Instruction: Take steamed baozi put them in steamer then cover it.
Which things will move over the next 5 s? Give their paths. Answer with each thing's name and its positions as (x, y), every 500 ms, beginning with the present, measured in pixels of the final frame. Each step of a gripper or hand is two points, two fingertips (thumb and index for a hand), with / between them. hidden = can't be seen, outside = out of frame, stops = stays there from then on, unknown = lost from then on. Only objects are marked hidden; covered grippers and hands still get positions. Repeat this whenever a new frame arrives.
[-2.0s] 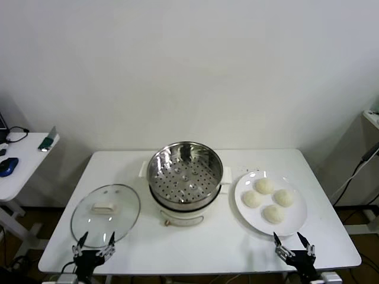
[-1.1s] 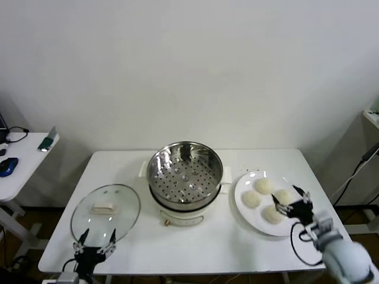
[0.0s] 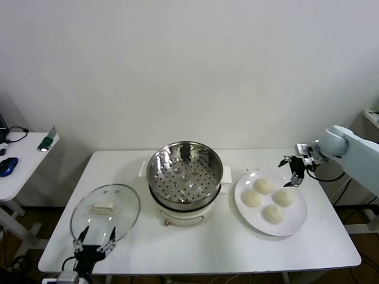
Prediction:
white baozi: (264, 186) (264, 186) (264, 186) (264, 186) (262, 184) (257, 159) (219, 140) (195, 153) (189, 161) (187, 161) (185, 162)
robot's right gripper: (279, 169)/(284, 188) (272, 172)/(278, 189) (266, 175)/(270, 192) (264, 178)/(268, 193) (264, 175)/(268, 189) (247, 144)/(257, 157) (201, 139)/(219, 147) (185, 155)/(203, 158) (181, 160)/(198, 163) (176, 161)/(194, 165) (186, 137)/(206, 146)

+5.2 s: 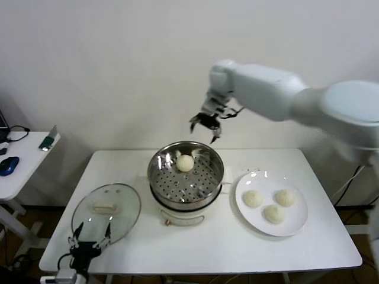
white baozi: (252, 198) (252, 198) (252, 198) (252, 198) (251, 178) (251, 158) (238, 140) (184, 139) (166, 160) (166, 170) (165, 175)
robot's right gripper: (207, 129)/(224, 143) (249, 160)/(257, 179) (261, 184)/(267, 204) (257, 187)/(260, 207) (254, 190)/(256, 206) (258, 174)/(260, 187) (231, 125)/(233, 138) (179, 139)/(182, 153) (168, 158)/(171, 172) (169, 168)/(172, 181) (170, 161)/(174, 181)

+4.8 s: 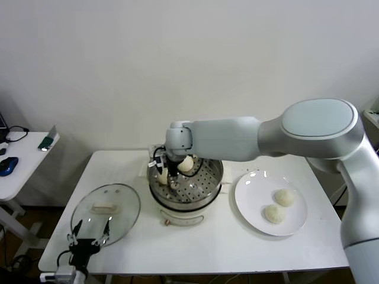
white baozi: (274, 214) (274, 214) (274, 214) (274, 214) (274, 214) (272, 203) (271, 186) (269, 169) (224, 161) (192, 177) (184, 189)
robot's right gripper: (168, 167)/(172, 184) (185, 148)/(191, 169) (256, 156)/(263, 177) (278, 190)/(286, 212) (276, 200)/(283, 221) (273, 203)/(280, 224) (273, 206)/(278, 220) (268, 167)/(276, 179) (209, 143)/(224, 152) (181, 180)/(196, 183) (178, 194)/(193, 195)

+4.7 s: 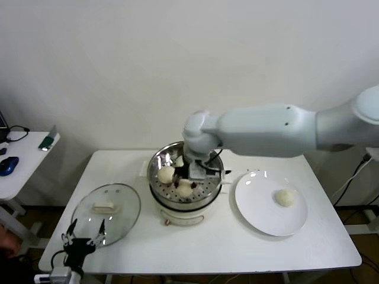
white baozi: (284, 198) (284, 198) (284, 198) (284, 198) (284, 198) (284, 198) (285, 197) (285, 197) (284, 191) (259, 180) (228, 167)
human hand: (8, 256)/(15, 254) (8, 255)/(15, 254) (8, 254)/(15, 253) (8, 254)/(15, 253) (9, 253)/(16, 251) (10, 251)/(17, 250) (12, 250)/(19, 249) (14, 248)/(21, 248) (16, 249)/(22, 249) stops
robot's right gripper: (178, 188)/(194, 190) (176, 194)/(193, 195) (177, 183)/(201, 186) (234, 149)/(253, 165) (284, 170)/(294, 190) (292, 182)/(300, 202) (286, 188)/(293, 207) (286, 190)/(291, 205) (286, 186)/(290, 200) (269, 152)/(273, 167) (222, 138)/(226, 154)

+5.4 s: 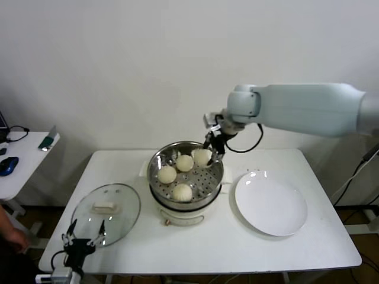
white baozi: (203, 157) (204, 171) (204, 173) stops
human hand: (18, 251)/(24, 251) (17, 250)/(24, 249) (17, 248)/(24, 247) (24, 249)/(31, 247) outside outside (1, 157)/(13, 154) stops
robot's left gripper: (75, 219)/(102, 219) (75, 220)/(102, 220) (75, 219)/(102, 219) (75, 219)/(102, 219) (74, 216)/(101, 216) (72, 211)/(100, 211) (65, 205)/(94, 206) (52, 197)/(83, 202) (62, 197)/(82, 206) (78, 204)/(90, 214) (89, 201)/(98, 212)
robot's right gripper: (207, 151)/(211, 166) (207, 163)/(212, 178) (205, 164)/(212, 180) (201, 149)/(207, 169) (198, 103)/(191, 124) (252, 97)/(234, 111) (291, 135)/(270, 142) (294, 184)/(271, 189) (287, 210)/(264, 214) (285, 220)/(262, 224) (289, 222)/(265, 225)

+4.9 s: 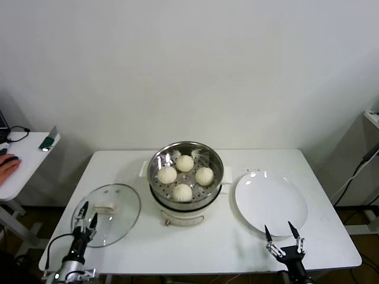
glass lid with white handle: (105, 215) (105, 215) (106, 214) (98, 204) (91, 195) (88, 183) (116, 171) (158, 169) (183, 168) (184, 169) (184, 170)
robot's left gripper: (87, 202)/(97, 213) (94, 196)/(102, 207) (97, 194)/(102, 203) (101, 198)/(102, 200) (97, 194)/(98, 195) (76, 166)/(77, 167) (101, 150)/(102, 152) (148, 148)/(148, 150) (183, 146)/(184, 148) (188, 151)/(188, 152) (185, 151)/(185, 153)
robot's right gripper: (289, 222)/(265, 225) (289, 222)/(265, 225) (290, 223)/(266, 225) (289, 222)/(265, 225) (291, 220)/(266, 223) (292, 221)/(268, 224) (294, 218)/(269, 221) (295, 217)/(270, 219) (297, 219)/(272, 220) stops

